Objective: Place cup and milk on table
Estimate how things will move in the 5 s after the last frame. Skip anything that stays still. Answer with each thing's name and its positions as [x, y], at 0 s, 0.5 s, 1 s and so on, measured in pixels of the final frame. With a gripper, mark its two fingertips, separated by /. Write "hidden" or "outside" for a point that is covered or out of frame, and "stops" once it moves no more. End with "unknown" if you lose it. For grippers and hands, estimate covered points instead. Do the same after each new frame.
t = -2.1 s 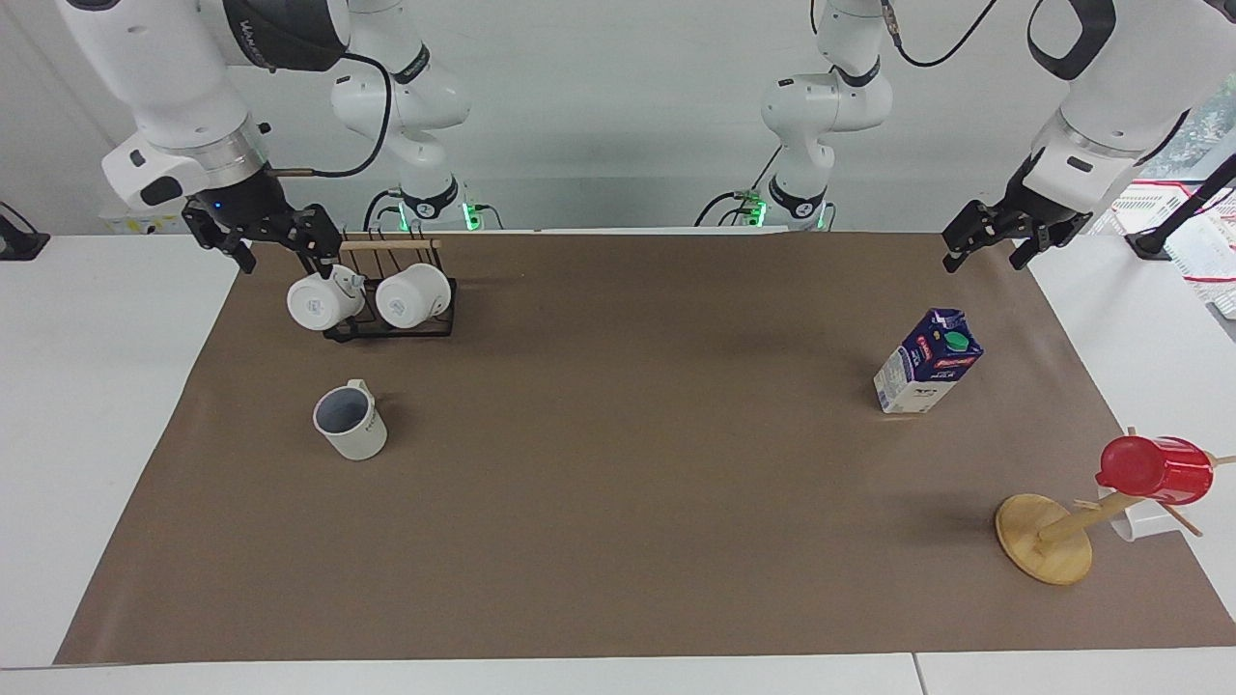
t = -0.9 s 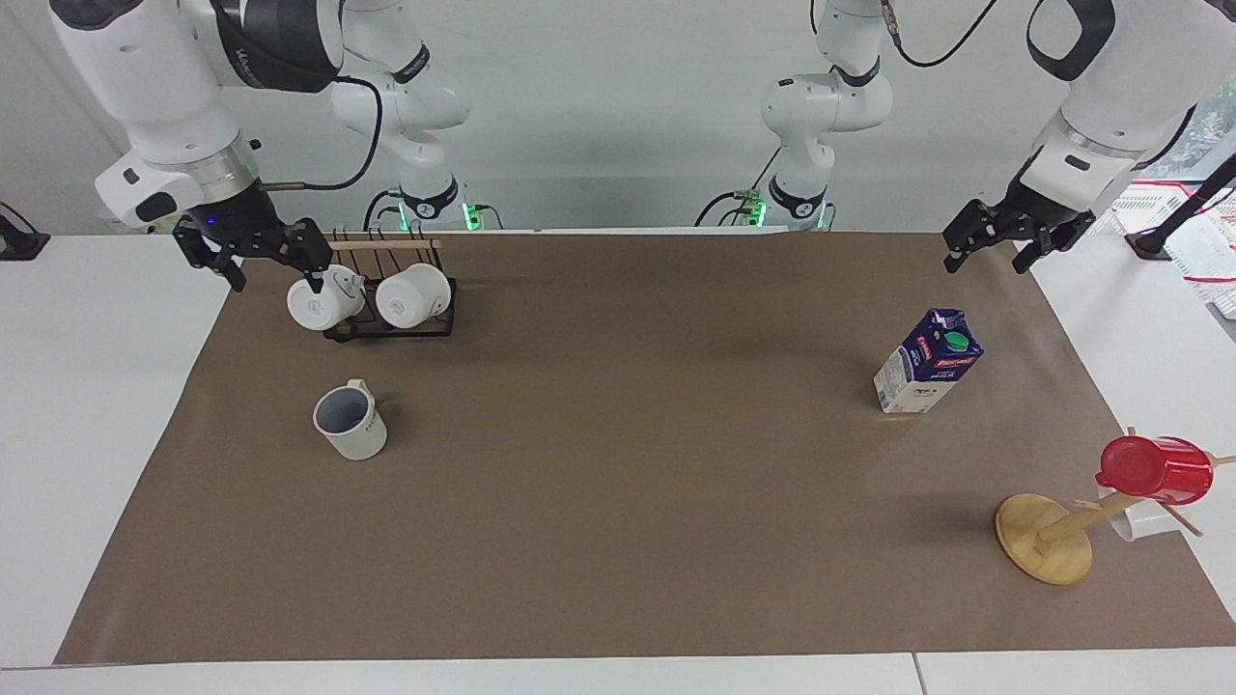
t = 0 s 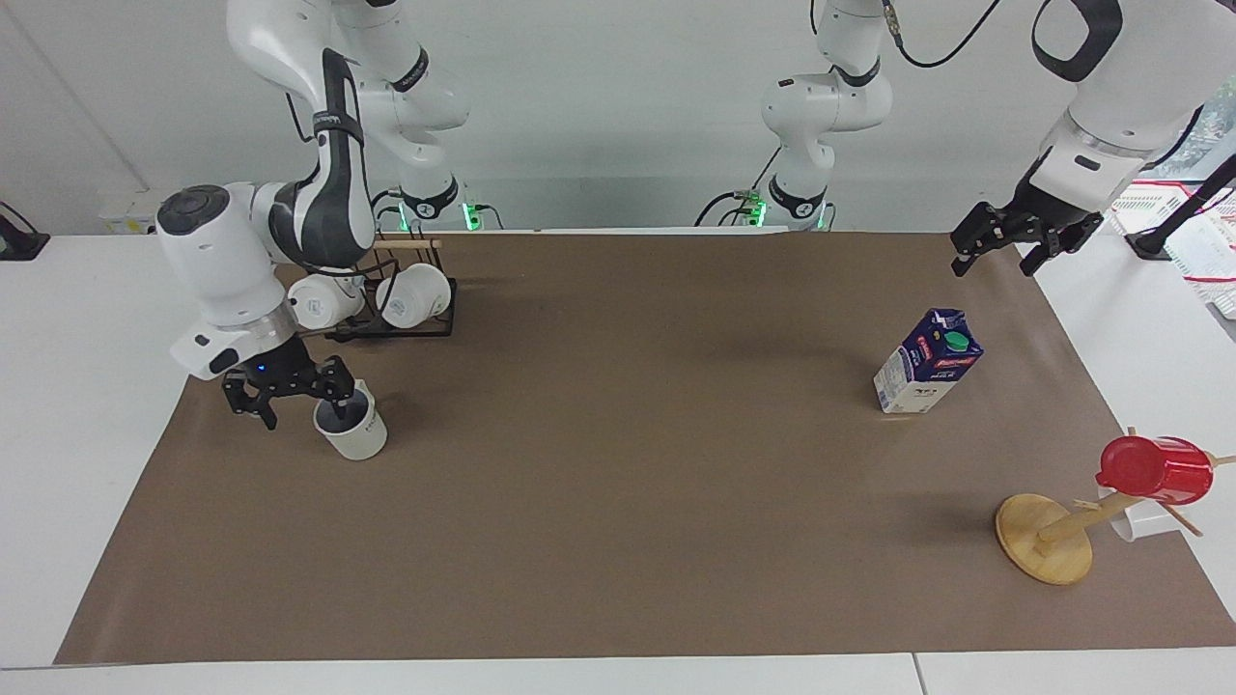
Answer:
white cup with dark interior: [350, 419] [350, 419] [350, 419] [350, 419] [372, 415] [482, 409] [562, 395] [600, 398] stops
blue and white milk carton: [927, 363] [927, 363] [927, 363] [927, 363] [927, 363] [927, 363] [925, 363] [947, 353] [932, 353] [864, 372] [783, 389]
robot's left gripper: [961, 271]/[1025, 271] [961, 272]/[1024, 271] [960, 279]/[1023, 278] [938, 315]/[997, 313] [932, 334]/[986, 330] [927, 342]/[981, 338] [935, 343]/[963, 341] [959, 328]/[984, 327] [954, 316]/[983, 316] [892, 334]/[921, 332] [773, 359]/[800, 355]
robot's right gripper: [275, 424]/[339, 415] [292, 436]/[353, 423] [301, 441]/[353, 427] [321, 439]/[340, 433] [336, 428]/[339, 427] [451, 425]/[455, 424] [543, 408]/[546, 407] [580, 415]/[583, 414] [584, 415]/[587, 414] [553, 420]/[590, 401] [394, 404]/[461, 388]

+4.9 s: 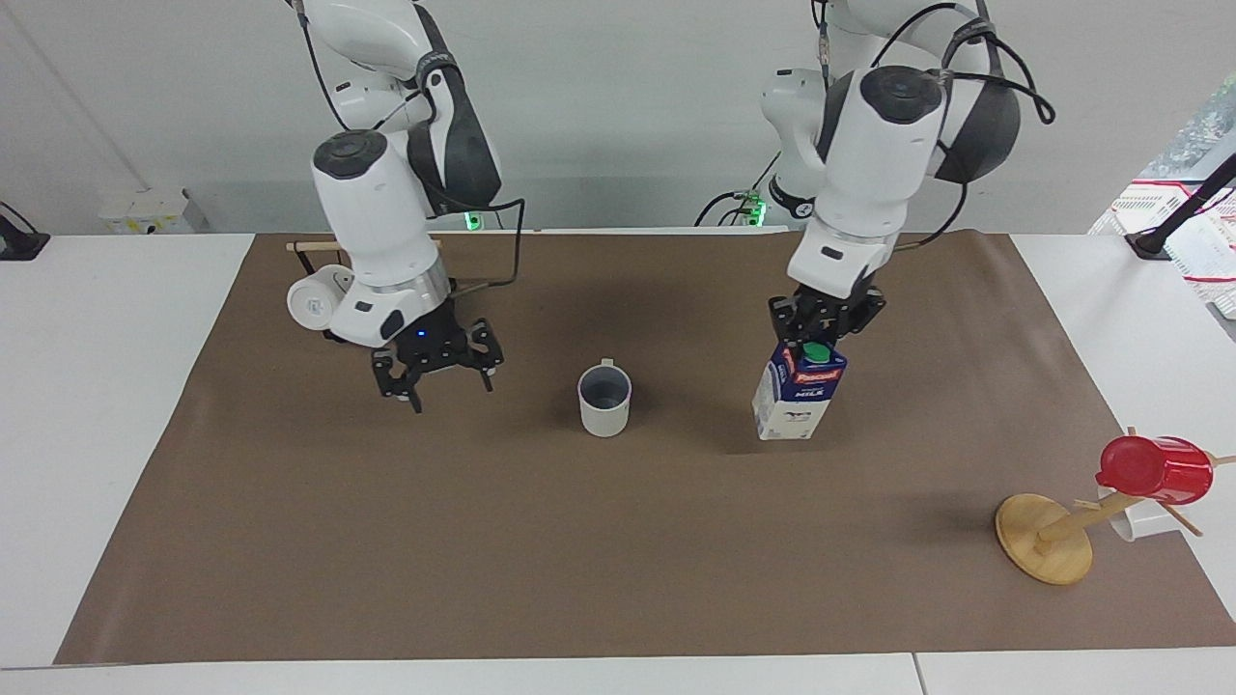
blue and white milk carton: [798, 388] [706, 392] [683, 390] [667, 381] stops
robot's left gripper: [796, 356]/[823, 352] [698, 362]/[724, 358] [671, 360]/[697, 356] [652, 355]/[676, 349] [651, 353]/[675, 347] [652, 354]/[676, 349] [642, 349]/[693, 339] [727, 311]/[788, 300] [864, 296]/[927, 290] [949, 265]/[1013, 262] [949, 267]/[1012, 265]
robot's right gripper: [419, 407]/[484, 388] [290, 372]/[360, 372] [229, 274]/[295, 285] [217, 252]/[286, 262] [222, 263]/[294, 269] [222, 264]/[294, 270] [229, 274]/[300, 280] [229, 274]/[301, 280] stops

